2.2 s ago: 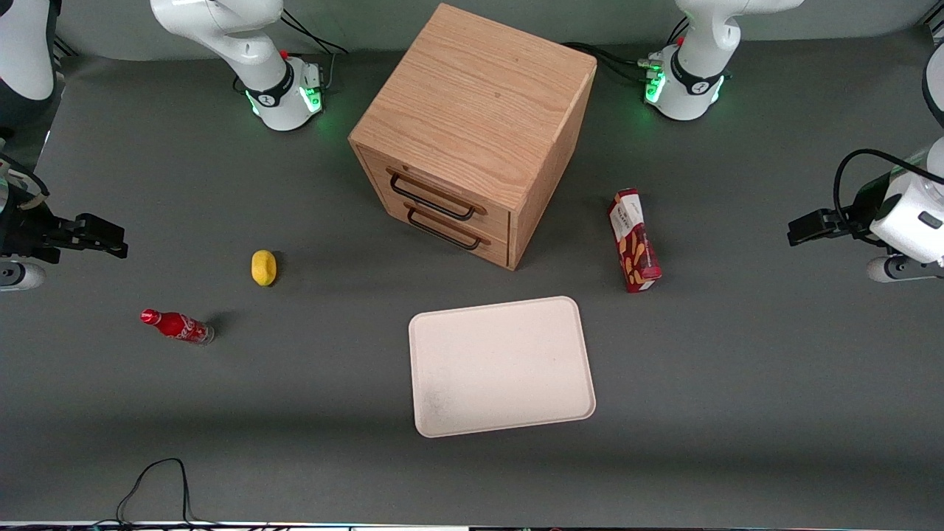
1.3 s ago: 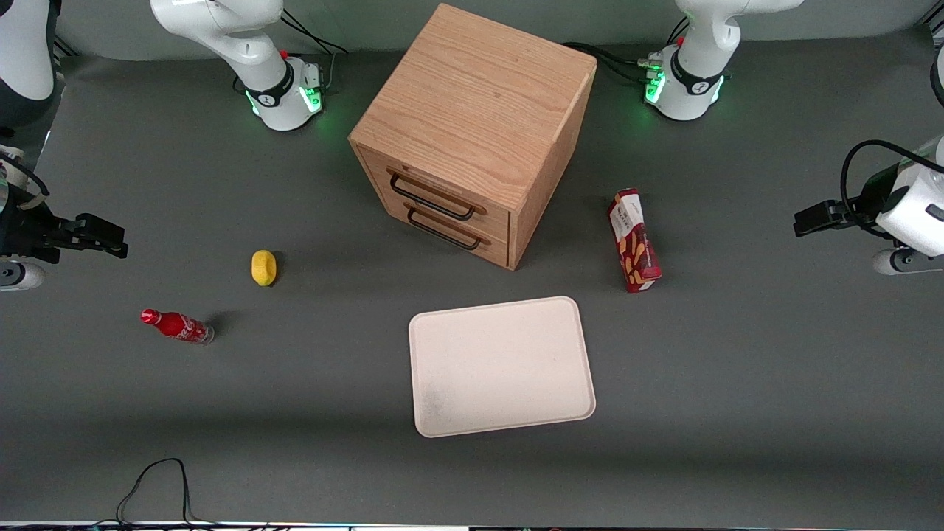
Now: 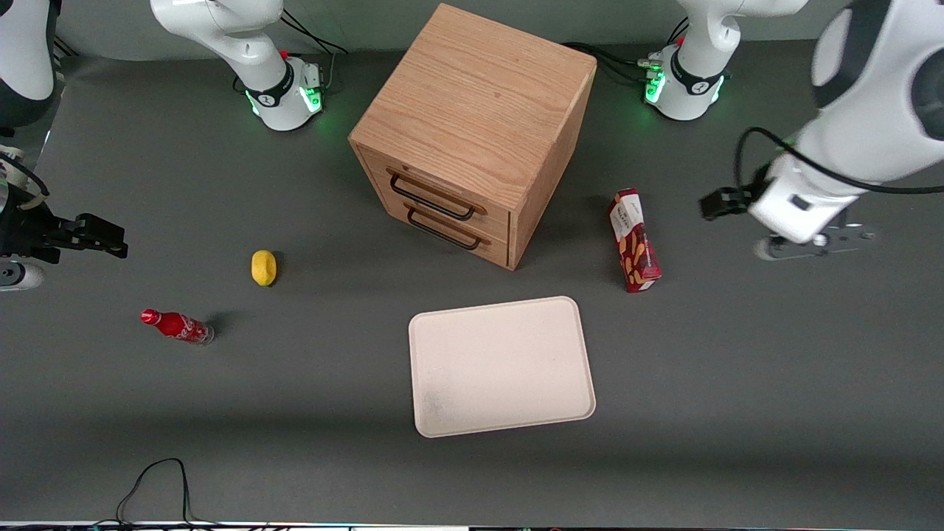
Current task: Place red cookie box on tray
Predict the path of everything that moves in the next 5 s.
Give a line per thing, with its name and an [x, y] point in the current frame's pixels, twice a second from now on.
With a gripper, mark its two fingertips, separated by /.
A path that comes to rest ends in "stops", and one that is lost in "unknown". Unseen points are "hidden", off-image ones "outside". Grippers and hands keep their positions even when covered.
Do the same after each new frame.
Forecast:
red cookie box: [634, 240] [634, 240] [634, 240] [634, 240] [634, 240] [634, 240] [634, 240] [634, 240] [634, 240] [656, 223] [678, 205]
gripper: [707, 214]/[765, 206] [666, 196]/[721, 188] [669, 148]/[721, 140] [642, 178]/[689, 173] [623, 212]/[665, 207] [612, 232]/[651, 228] [617, 241]/[655, 239] [624, 242]/[662, 241] [631, 243]/[650, 242] [639, 243]/[640, 243] [652, 227]/[654, 227]

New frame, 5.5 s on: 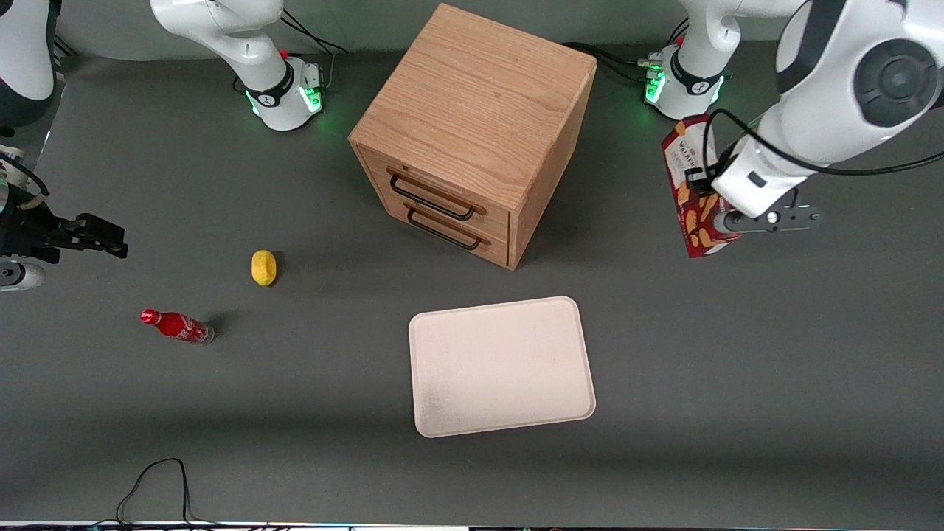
red cookie box: [699, 187] [690, 215] [628, 267] [571, 329] [567, 348] stops
gripper: [702, 192]/[704, 192] [715, 213]/[717, 212] [627, 277]/[629, 277] [576, 334]/[578, 333] [568, 356]/[570, 355] [566, 358]/[568, 358] [552, 360]/[582, 356] [547, 361]/[590, 356] [567, 340]/[614, 334] [651, 287]/[704, 277] [750, 222]/[806, 209]

